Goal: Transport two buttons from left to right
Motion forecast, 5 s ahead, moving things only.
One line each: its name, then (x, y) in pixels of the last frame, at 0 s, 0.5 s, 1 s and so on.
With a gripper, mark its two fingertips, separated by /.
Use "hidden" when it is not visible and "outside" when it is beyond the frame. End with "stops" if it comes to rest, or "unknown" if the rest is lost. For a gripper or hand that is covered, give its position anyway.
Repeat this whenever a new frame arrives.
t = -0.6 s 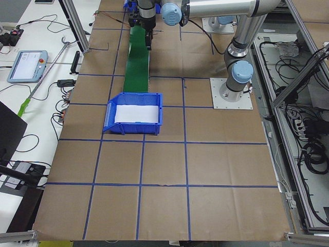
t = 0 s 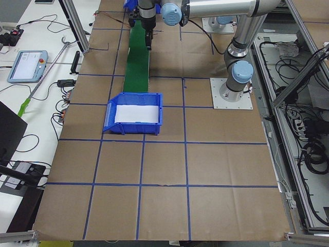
robot's right gripper: (140, 15)/(141, 12) outside outside outside (143, 1)/outside (143, 3)/(143, 0) (141, 3)/outside (140, 1)/outside outside outside outside

